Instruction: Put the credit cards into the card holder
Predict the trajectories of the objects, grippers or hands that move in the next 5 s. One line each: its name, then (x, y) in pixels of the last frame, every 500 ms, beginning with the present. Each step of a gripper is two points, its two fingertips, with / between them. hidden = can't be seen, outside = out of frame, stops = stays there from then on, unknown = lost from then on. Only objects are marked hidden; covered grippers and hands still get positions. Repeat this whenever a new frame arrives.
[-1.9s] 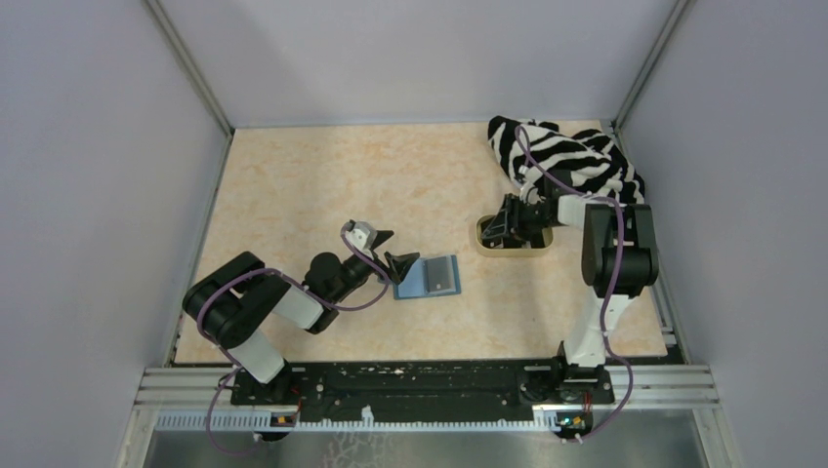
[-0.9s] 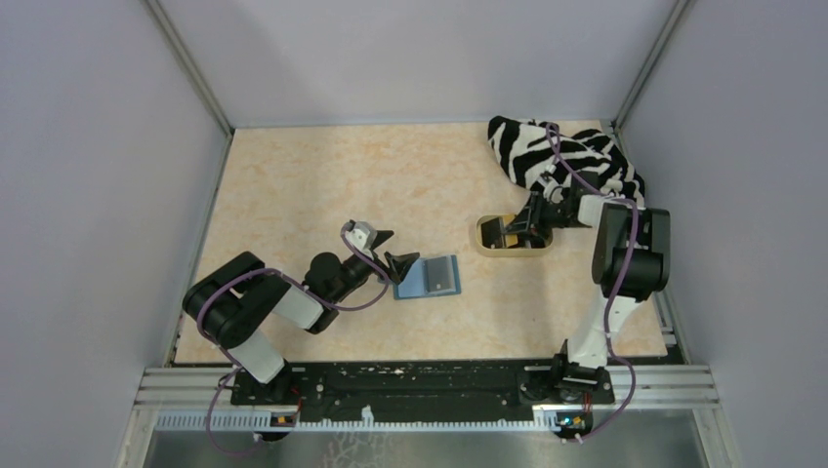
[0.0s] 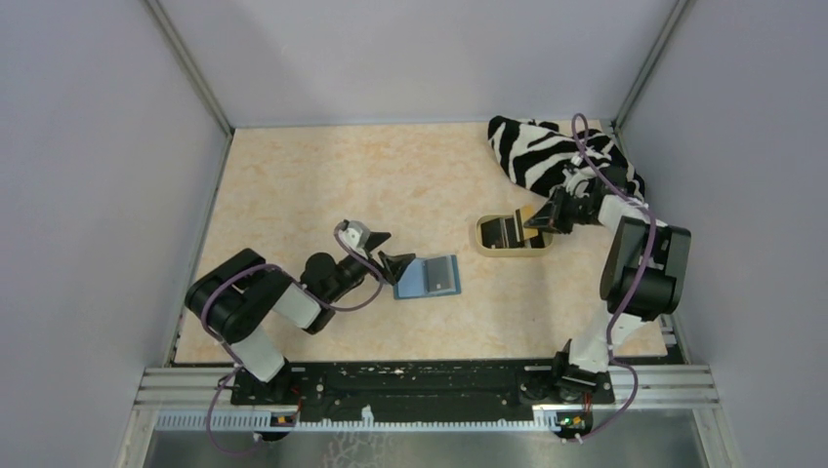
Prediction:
gold card with black stripe: (525, 224) (514, 210) (451, 242) (435, 263) (428, 266) (413, 261) (413, 268) (412, 274) stops
robot's left gripper: (391, 234)/(414, 253) (390, 237)/(405, 249) (417, 267)/(421, 269) (422, 262)/(424, 264) (421, 263)/(421, 263) (408, 255)/(408, 255) (406, 269)/(406, 269) stops
robot's right gripper: (526, 225)/(526, 225) (510, 213)/(510, 213) (447, 246)/(447, 246) (433, 266)/(433, 266) (431, 270)/(431, 264) (446, 260)/(447, 257) (448, 267)/(452, 262) stops

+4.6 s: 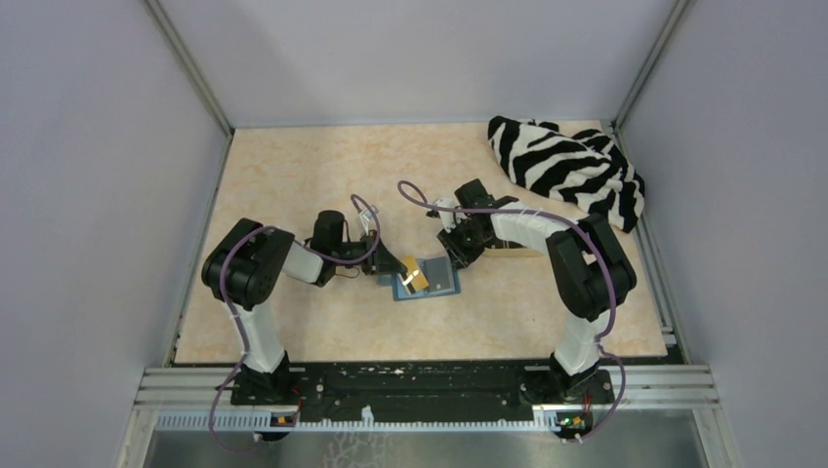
gold card with black stripe: (413, 275) (413, 275) (415, 275) (418, 276) (420, 278) (421, 279) (422, 279) (426, 277) (432, 275) stops
robot's left gripper: (406, 269)/(406, 269) (406, 271)/(406, 271) (409, 271)/(409, 271) (413, 272)/(413, 272) (415, 272)/(415, 272) (416, 273)/(416, 273) (417, 275)/(417, 275) (420, 270)/(420, 270) (427, 271)/(427, 271) stops
robot's right gripper: (454, 268)/(458, 263) (454, 268)/(458, 263) (454, 268)/(458, 263) (454, 268)/(458, 263) (454, 268)/(459, 263) (454, 267)/(458, 263) (454, 267)/(458, 263) (454, 267)/(458, 263) (455, 269)/(460, 264) (455, 270)/(460, 264) (445, 249)/(450, 241)

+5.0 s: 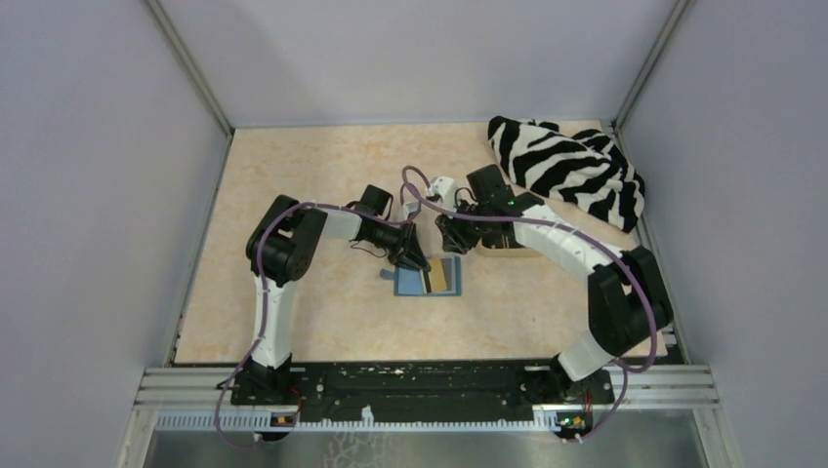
robot's left gripper: (429, 271)/(430, 270) (429, 271)/(431, 270) (429, 271)/(431, 269) (429, 271)/(432, 269) (429, 271)/(433, 267) (427, 261)/(433, 258) (418, 249)/(424, 247) (410, 261)/(411, 261) stops
robot's right gripper: (443, 248)/(448, 240) (413, 283)/(413, 282) (414, 278)/(413, 276) (421, 276)/(420, 275) (429, 273)/(428, 272) (426, 278)/(425, 275) (422, 278)/(422, 275) (418, 266)/(418, 264) (421, 264)/(421, 263) (426, 266)/(426, 264) (429, 264)/(430, 260)

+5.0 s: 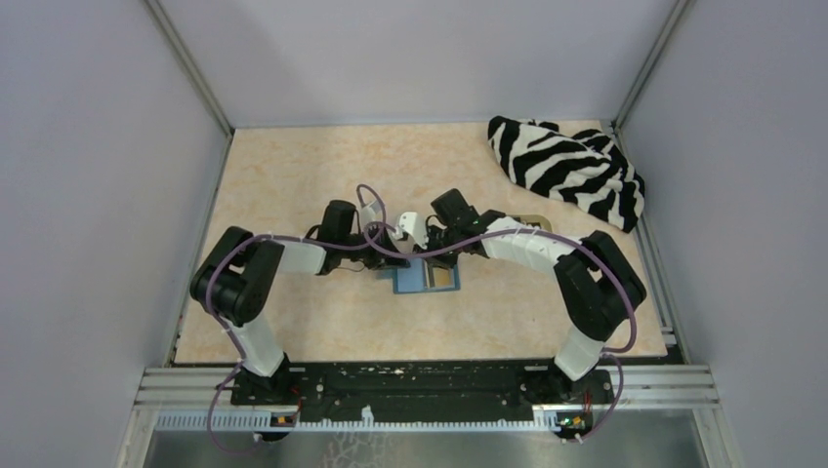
robot's left gripper: (408, 265)/(409, 264) (406, 271)/(407, 270) (406, 271)/(407, 271) (406, 267)/(408, 267) (414, 258)/(414, 258) (426, 264)/(426, 264) (432, 263)/(432, 263) (425, 268)/(425, 268) (411, 238)/(414, 238) (362, 224)/(391, 234) (358, 231)/(387, 243)
robot's right gripper: (430, 264)/(431, 260) (420, 260)/(421, 258) (423, 261)/(423, 260) (426, 267)/(426, 265) (451, 251)/(452, 250) (462, 276)/(462, 275) (462, 277)/(462, 276) (462, 262)/(462, 261) (487, 215)/(494, 201) (506, 203)/(528, 190) (512, 217)/(528, 215)

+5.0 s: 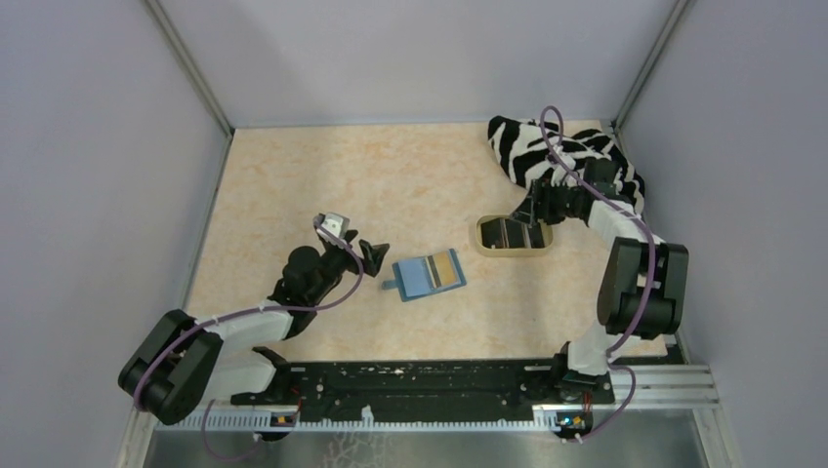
robot's right gripper: (512, 216)/(528, 214) (513, 224)/(525, 225) (507, 225)/(516, 226) (497, 230)/(507, 232) (493, 227)/(502, 230) (490, 225)/(498, 229) (488, 227)/(496, 232) (483, 233)/(493, 238) (486, 233)/(493, 237) (500, 229)/(505, 233) (511, 231)/(511, 231)

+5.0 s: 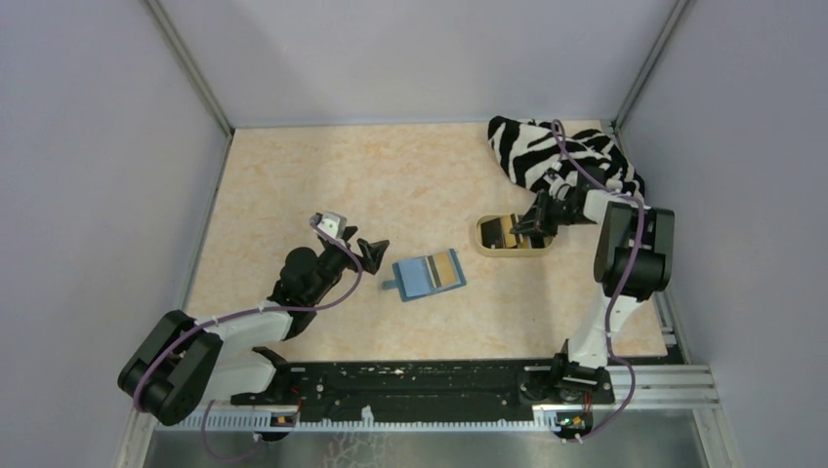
gold card with black stripe: (512, 230) (528, 220) (496, 213) (456, 230) (443, 238) (435, 252) (433, 273) (433, 282) (433, 275) (435, 266) (438, 269)
robot's left gripper: (358, 227)/(387, 240) (361, 228)/(390, 238) (401, 248)/(415, 258) (426, 262)/(430, 270) (439, 254)/(442, 259) (440, 260)/(440, 260) (431, 285)/(431, 285) (430, 292)/(430, 292) (410, 279)/(418, 289) (414, 277)/(417, 278) (412, 281)/(412, 281)
robot's right gripper: (512, 231)/(512, 231) (529, 221)/(529, 221) (497, 214)/(497, 214) (455, 231)/(455, 231) (445, 238)/(445, 238) (442, 245)/(443, 239) (448, 276)/(444, 256) (440, 284)/(438, 279) (438, 265)/(438, 265) (440, 256)/(440, 256) (443, 261)/(443, 261)

